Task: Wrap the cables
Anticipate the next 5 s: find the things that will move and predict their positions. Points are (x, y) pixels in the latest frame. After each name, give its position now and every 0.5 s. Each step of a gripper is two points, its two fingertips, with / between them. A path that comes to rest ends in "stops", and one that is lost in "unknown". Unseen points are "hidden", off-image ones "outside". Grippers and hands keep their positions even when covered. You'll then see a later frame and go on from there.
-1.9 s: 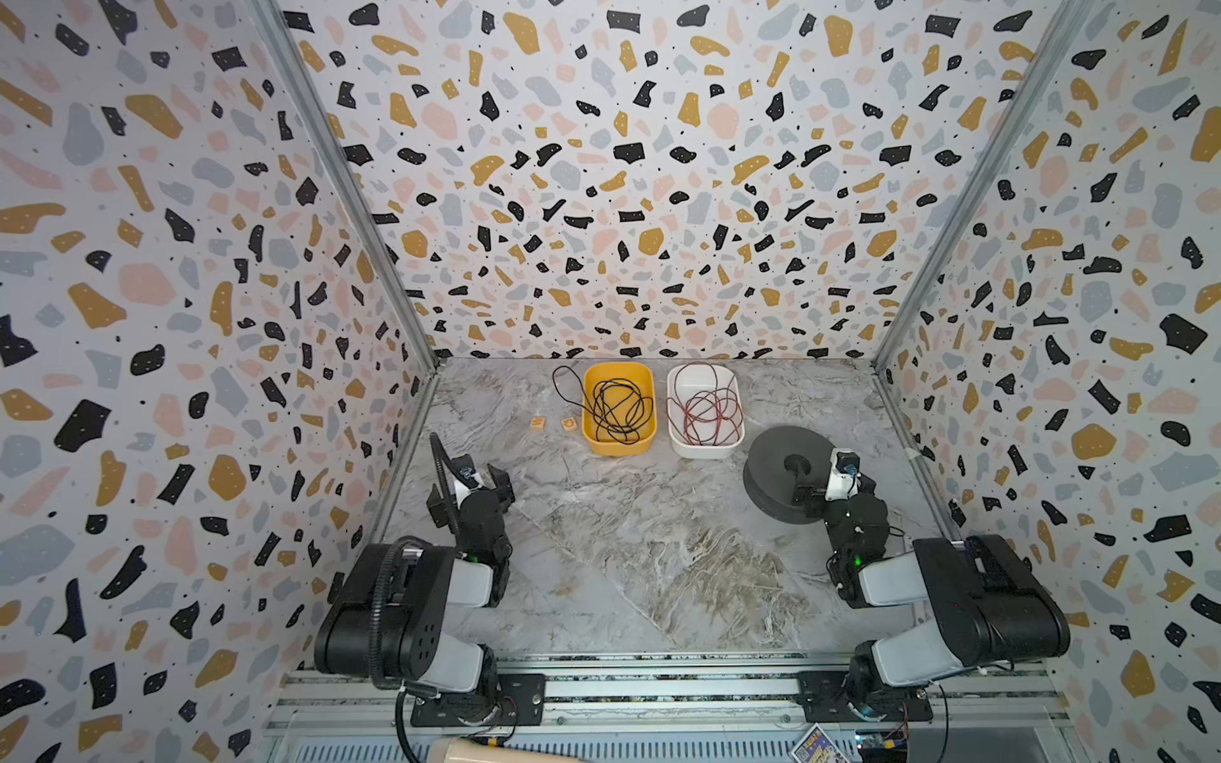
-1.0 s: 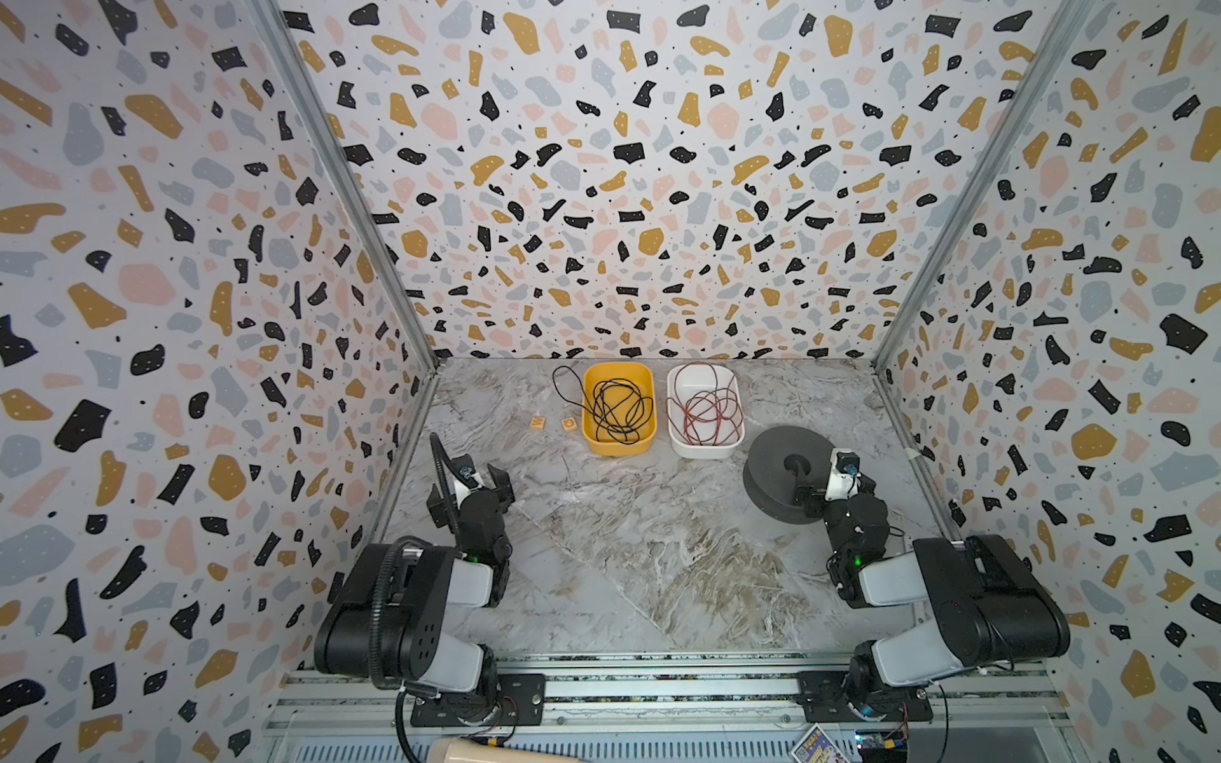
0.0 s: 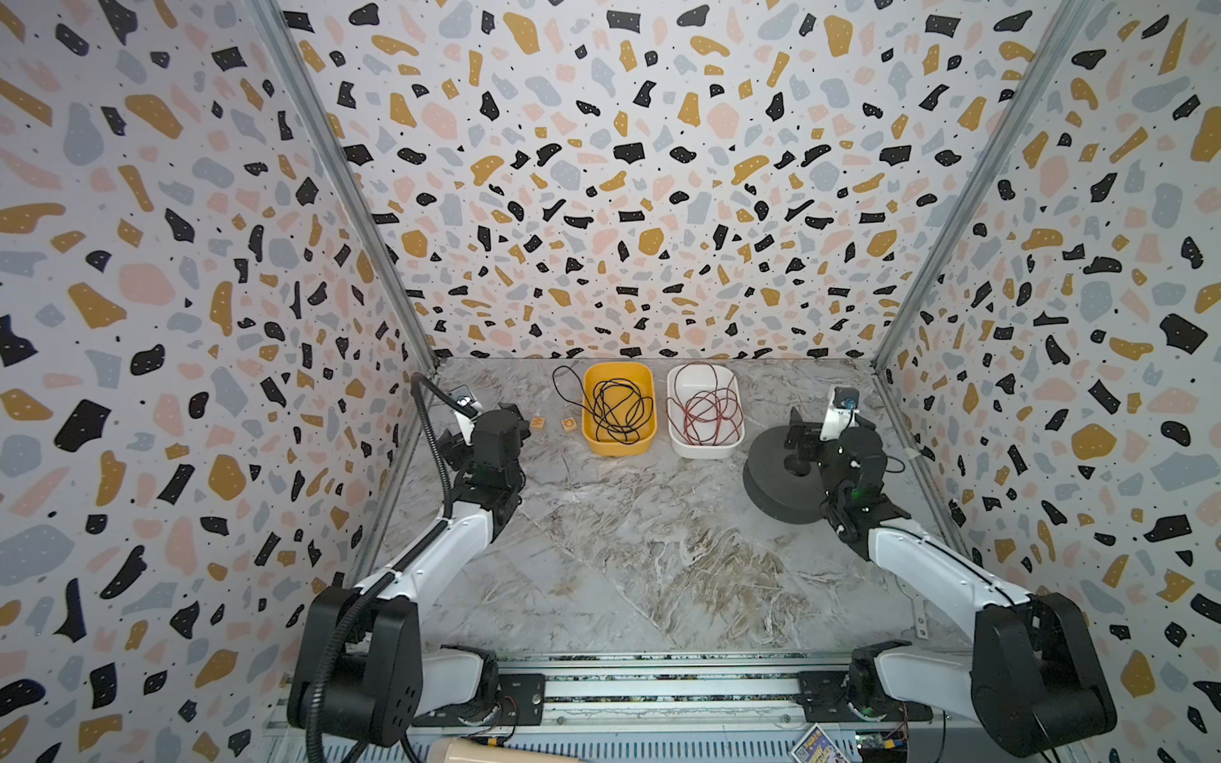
red cable: (706, 408) (706, 408) (706, 408) (706, 410) (706, 412) (710, 408) (711, 407) (706, 396) (687, 390) (670, 433) (654, 488)
robot's left gripper: (447, 430)/(494, 405) (512, 423)/(558, 412) (537, 436)/(583, 431) (538, 438)/(584, 433) (538, 437)/(583, 432) (536, 438)/(582, 433) (536, 438)/(582, 433) (536, 439)/(582, 434) (537, 437)/(582, 432) (535, 436)/(579, 430) (522, 433)/(569, 425)
robot's right gripper: (796, 407)/(847, 411) (754, 375)/(798, 381) (686, 408)/(726, 403) (670, 416)/(707, 406) (677, 423)/(711, 414) (687, 418)/(708, 414) (697, 414)/(698, 414) (702, 368)/(702, 368) (679, 359)/(679, 359) (690, 354)/(691, 353) (686, 418)/(686, 417)

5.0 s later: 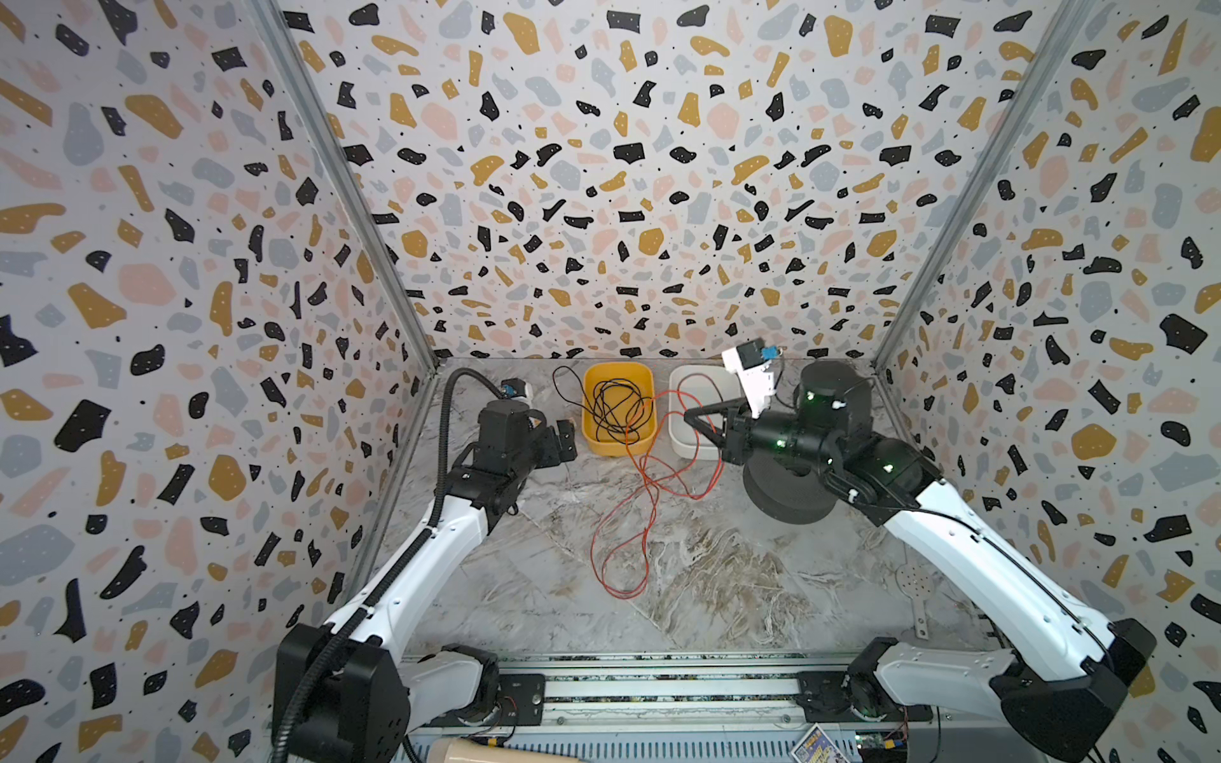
red cable: (654, 488) (678, 522) (688, 533) stops
robot's left gripper: (522, 433)/(569, 425) (546, 477)/(586, 473) (563, 525)/(599, 521) (582, 551)/(604, 547) (593, 560)/(612, 556) (607, 565)/(607, 564) (621, 493)/(621, 493) (636, 501)/(636, 501) stops
robot's right gripper: (686, 417)/(686, 417) (732, 500)/(737, 500) (732, 507)/(766, 506) (689, 521)/(717, 514) (686, 513)/(713, 509) (688, 511)/(715, 507) (694, 510)/(721, 507) (686, 516)/(711, 511) (664, 554)/(681, 550) (636, 563)/(653, 559) (633, 539)/(633, 539)

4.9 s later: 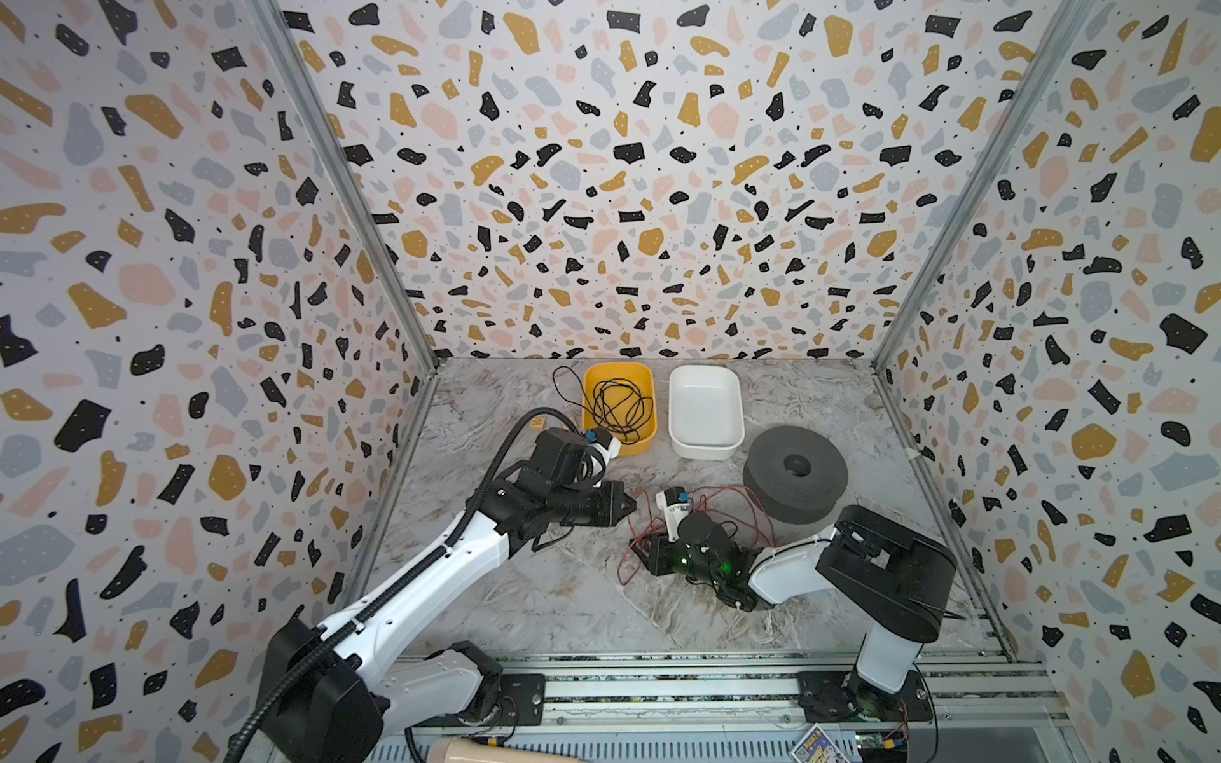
red cable: (698, 534) (694, 530) (691, 534) (687, 538) (687, 538) (687, 536) (687, 534) (695, 522) (702, 507) (707, 490) (708, 473)
robot's left gripper: (637, 501)/(637, 501) (614, 469)/(614, 469) (617, 479)/(617, 479) (614, 485)/(614, 485) (614, 482)/(614, 482) (615, 476)/(616, 476) (615, 470)/(615, 470) (571, 461)/(571, 461) (536, 457)/(536, 457) (506, 462)/(506, 462) (482, 457)/(482, 457)
robot's right gripper: (629, 539)/(636, 538) (656, 553)/(657, 553) (641, 581)/(661, 568) (670, 521)/(695, 514) (653, 538)/(671, 526) (655, 532)/(672, 519) (662, 523)/(665, 521) (702, 487)/(702, 486) (769, 469)/(769, 469) (849, 452)/(850, 452) (903, 437)/(903, 438)

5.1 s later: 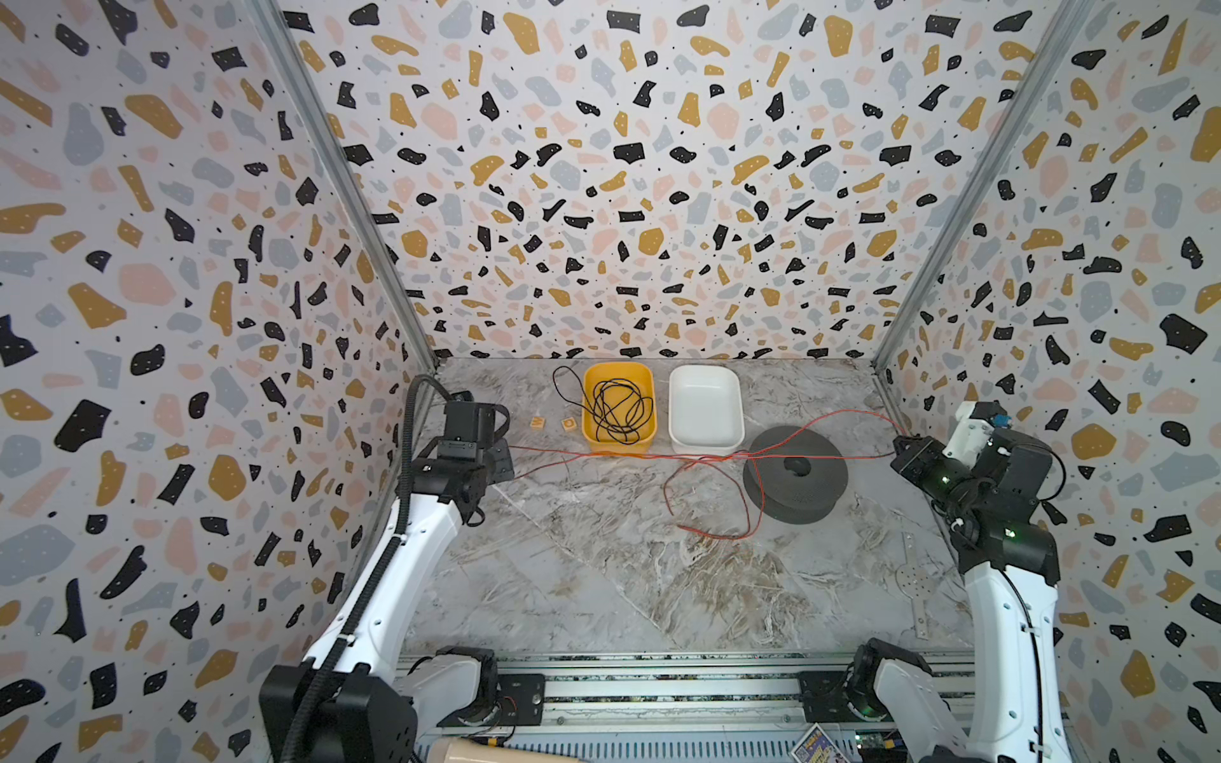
red cable: (708, 471) (693, 492) (680, 503) (678, 505) (676, 505) (675, 508) (675, 514) (675, 522) (675, 519) (677, 506) (677, 504)
robot's left gripper: (481, 457)/(482, 457) (490, 468)/(529, 457) (571, 485)/(598, 472) (622, 485)/(652, 484) (608, 458)/(645, 456) (604, 439)/(622, 438) (599, 439)/(600, 439) (605, 444)/(606, 444) (589, 440)/(622, 449) (578, 449)/(616, 447) (622, 451)/(635, 431)
robot's right gripper: (900, 438)/(901, 439) (798, 442)/(798, 442) (744, 454)/(744, 454) (698, 449)/(698, 448) (700, 452)/(701, 452) (707, 466)/(707, 466) (690, 476)/(712, 467) (640, 487)/(656, 469) (647, 468)/(647, 468) (685, 420)/(686, 420) (681, 412)/(682, 412)

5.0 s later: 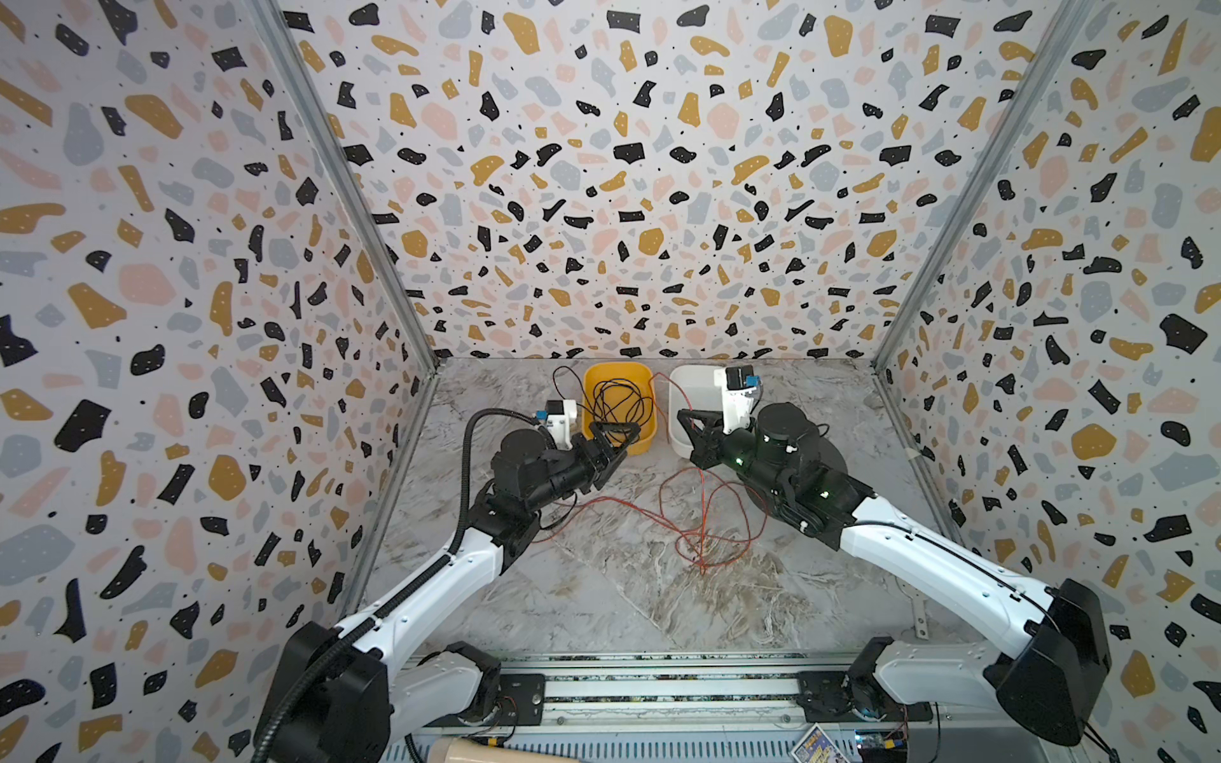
red cable: (677, 504) (676, 510) (670, 518) (665, 522) (660, 523) (652, 532) stops
robot's left gripper: (624, 448)/(635, 428) (630, 433)/(623, 406) (627, 423)/(614, 395) (609, 417)/(602, 399) (597, 400)/(597, 400) (583, 411)/(583, 411) (566, 439)/(566, 439) (565, 449)/(565, 449) stops
robot's right gripper: (680, 412)/(681, 412) (670, 415)/(670, 414) (658, 448)/(658, 448) (659, 476)/(659, 475) (657, 506)/(660, 502) (690, 500)/(712, 489) (678, 492)/(701, 485) (688, 472)/(711, 465) (691, 468)/(710, 461) (690, 468)/(705, 463) (697, 468)/(697, 468)

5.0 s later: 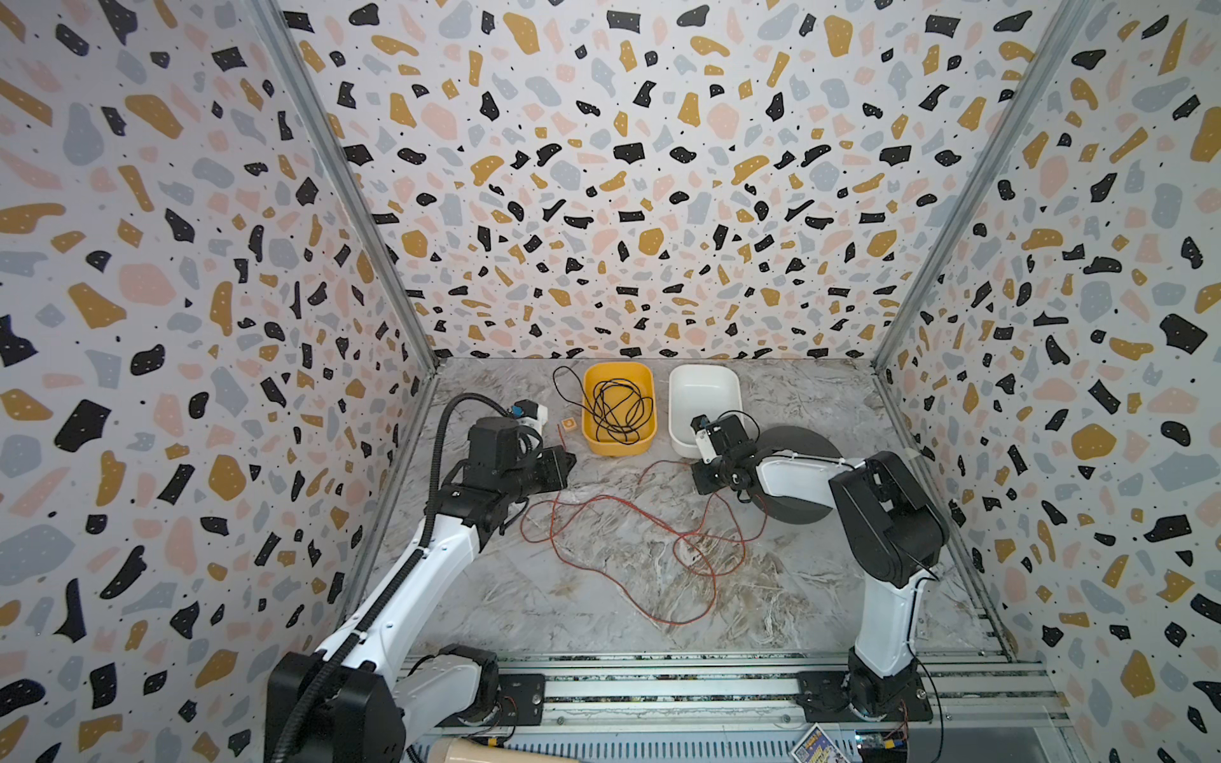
red cable: (647, 540) (652, 535) (651, 541) (651, 547) (653, 547) (653, 547) (653, 546) (662, 524) (675, 505) (691, 488) (716, 480)
robot's left gripper: (572, 456)/(572, 456) (569, 455)/(569, 455) (569, 454)/(569, 454) (568, 454)/(568, 454) (569, 455)/(569, 455) (569, 455)/(569, 455) (569, 455)/(569, 455) (569, 455)/(569, 455) (567, 458)/(567, 458) (536, 436)/(536, 436) (479, 400)/(479, 400)
robot's right gripper: (697, 468)/(697, 468) (739, 427)/(739, 427) (737, 473)/(737, 473) (714, 496)/(734, 492) (750, 518)/(774, 521) (757, 530)/(771, 534) (759, 519)/(761, 520) (769, 495)/(769, 495) (812, 396)/(812, 396) (835, 373)/(835, 373) (938, 404)/(938, 404)

